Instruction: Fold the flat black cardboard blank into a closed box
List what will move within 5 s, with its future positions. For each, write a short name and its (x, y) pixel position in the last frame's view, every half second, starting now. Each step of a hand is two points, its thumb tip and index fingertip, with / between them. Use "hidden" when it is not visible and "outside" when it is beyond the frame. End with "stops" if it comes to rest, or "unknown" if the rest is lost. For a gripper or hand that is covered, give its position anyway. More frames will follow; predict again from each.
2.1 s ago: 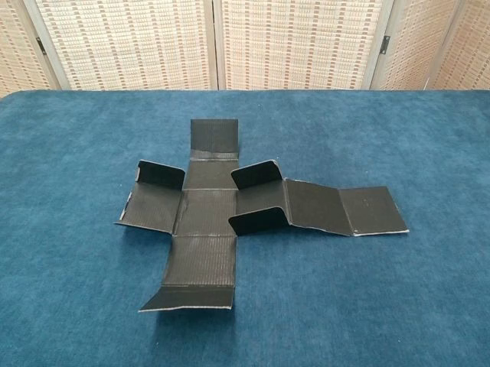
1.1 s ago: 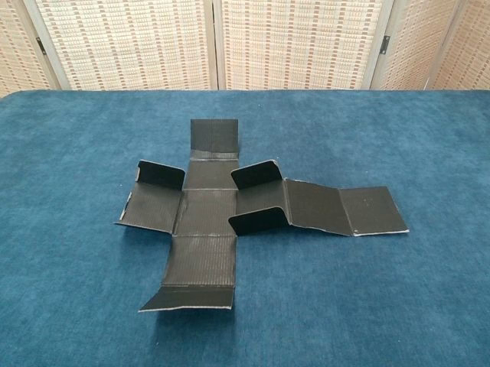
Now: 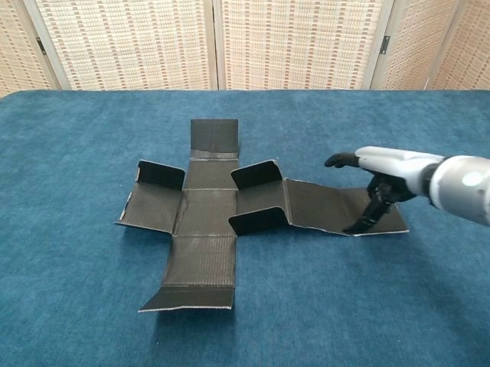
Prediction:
black cardboard box: (237, 213) (237, 213) (236, 213) (230, 212) (228, 211) (224, 214) (223, 214) (224, 206) (220, 200) (216, 198) (198, 184)
left robot hand: outside outside outside outside (89, 204)/(116, 134) (131, 214)/(155, 142) (151, 226)/(176, 149) (164, 244)/(187, 169) (175, 249)/(185, 181) (177, 248)/(179, 188) (159, 225)/(161, 173)
right robot hand: (344, 231)/(325, 164) (316, 234)/(304, 174) (302, 231)/(292, 175) (294, 218)/(281, 165) (298, 211)/(280, 157) (292, 211)/(270, 155) (282, 200)/(244, 150) (265, 177)/(205, 140) (254, 173)/(189, 141) (253, 174)/(188, 135) (282, 149)/(235, 100)

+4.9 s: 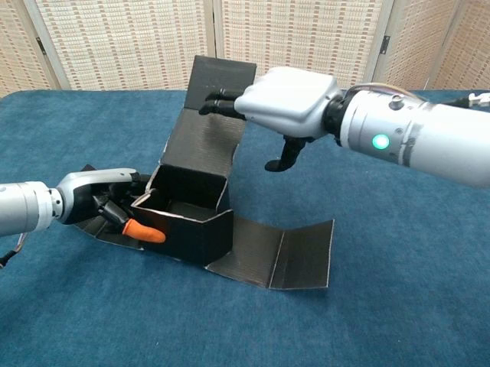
black cardboard box: (205, 196) (167, 138) (148, 84) (147, 85) (154, 102) (158, 120) (168, 157) (184, 193) (192, 205) (194, 205) (197, 206)
left robot hand: (164, 238)/(165, 181) (140, 172)/(147, 139) (126, 103)/(146, 96) (126, 108)/(141, 94) (133, 133)/(139, 108) (136, 152)/(143, 122) (145, 190)/(153, 147) (165, 229)/(170, 173) (178, 250)/(181, 188) (179, 252)/(182, 189) (181, 255)/(184, 190)
right robot hand: (266, 167)/(200, 112) (345, 79)/(378, 53) (337, 69)/(391, 45) (249, 53)/(307, 18) (213, 65)/(262, 20) (203, 103)/(217, 56) (205, 161)/(174, 124) (219, 207)/(203, 185) (233, 227)/(217, 209) (236, 234)/(217, 215) (247, 247)/(220, 227)

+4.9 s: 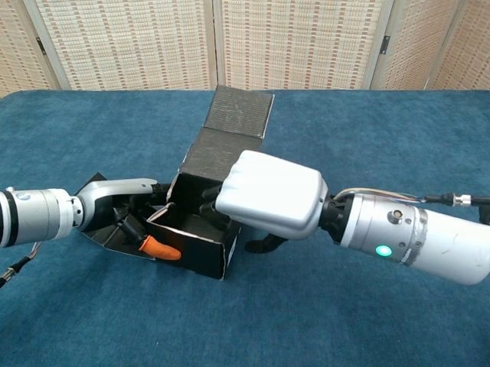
black cardboard box: (196, 205) (202, 210) (207, 207) (215, 203) (217, 204) (217, 204) (217, 204) (211, 193) (205, 189) (201, 164) (205, 90)
left robot hand: (180, 255)/(183, 190) (184, 252)/(187, 189) (185, 248)/(191, 187) (183, 245)/(192, 187) (175, 239)/(192, 169) (156, 219)/(175, 144) (147, 210)/(166, 137) (138, 204)/(160, 133) (134, 202)/(155, 129) (116, 165)/(126, 87) (129, 243)/(150, 208)
right robot hand: (247, 246)/(220, 226) (248, 249)/(219, 228) (249, 243)/(220, 223) (262, 234)/(218, 206) (287, 220)/(222, 152) (299, 251)/(277, 168) (252, 264)/(266, 186) (237, 243)/(257, 172) (222, 240)/(245, 169) (208, 208)/(234, 155) (206, 123)/(243, 91)

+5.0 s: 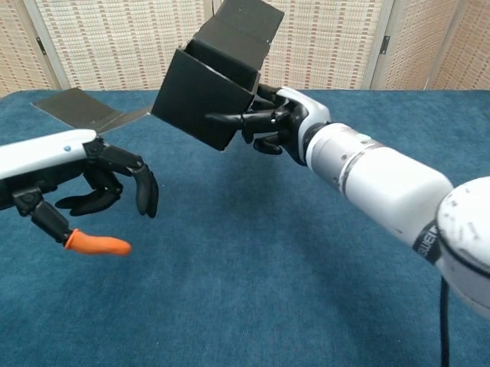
black cardboard box: (205, 86) (234, 101) (225, 130) (214, 151) (214, 167) (218, 172) (223, 182) (222, 190) (222, 191) (220, 195) (219, 191)
left robot hand: (129, 248)/(152, 216) (142, 179)/(160, 149) (138, 124)/(160, 90) (148, 133)/(183, 76) (163, 160)/(190, 137) (174, 183)/(198, 171) (182, 202)/(207, 194) (181, 222)/(206, 208) (184, 228)/(212, 202) (184, 235)/(207, 211) (183, 232)/(202, 210)
right robot hand: (206, 117)/(243, 87) (243, 135)/(278, 103) (234, 169)/(269, 127) (223, 194)/(256, 141) (220, 215)/(248, 156) (226, 225)/(247, 161) (233, 234)/(247, 168) (236, 240)/(247, 174) (237, 245)/(248, 177) (235, 249)/(246, 180) (232, 246)/(245, 178)

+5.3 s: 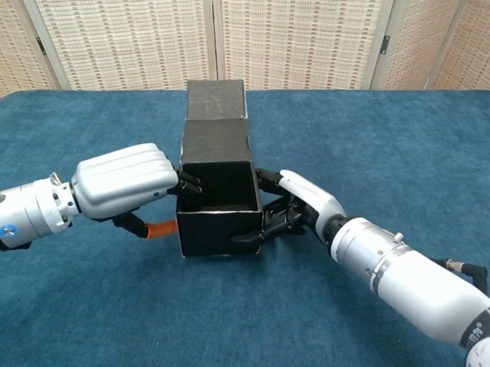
black cardboard box: (218, 184) (219, 179) (217, 184) (216, 187) (215, 187) (216, 187) (217, 183) (213, 167) (212, 170) (204, 193) (204, 198)
left robot hand: (181, 224)/(200, 202) (168, 202)/(208, 146) (149, 197)/(185, 126) (150, 212)/(178, 143) (170, 228)/(190, 167) (188, 229)/(198, 168) (193, 224)/(200, 168) (185, 218)/(191, 154) (184, 226)/(191, 158) (188, 224)/(189, 163) (188, 218)/(189, 161)
right robot hand: (230, 240)/(246, 173) (228, 229)/(246, 167) (230, 238)/(249, 170) (252, 218)/(266, 139) (285, 172)/(293, 88) (301, 152)/(313, 75) (309, 152)/(325, 89) (284, 142)/(307, 104) (218, 112)/(235, 78) (170, 132)/(188, 76) (202, 190)/(185, 104)

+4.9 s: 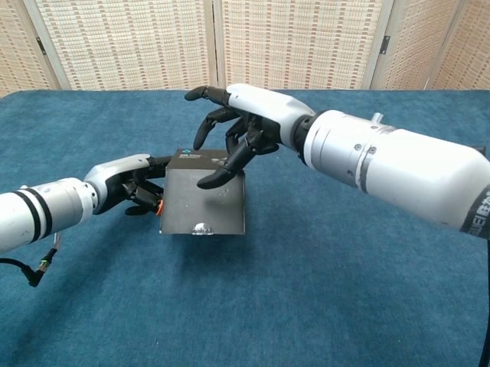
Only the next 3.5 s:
black cardboard box: (205, 196) (202, 201) (204, 201) (205, 198) (207, 194) (212, 192) stops
left robot hand: (188, 216)/(190, 161) (182, 225)/(184, 162) (152, 225)/(167, 157) (100, 195)/(125, 125) (75, 181)/(96, 105) (42, 177)/(61, 96) (3, 174)/(21, 89) outside
right robot hand: (198, 184)/(185, 97) (213, 209)/(187, 127) (221, 213)/(192, 144) (222, 214)/(204, 176) (223, 202)/(209, 176) (274, 178)/(249, 119) (347, 155)/(310, 52) outside

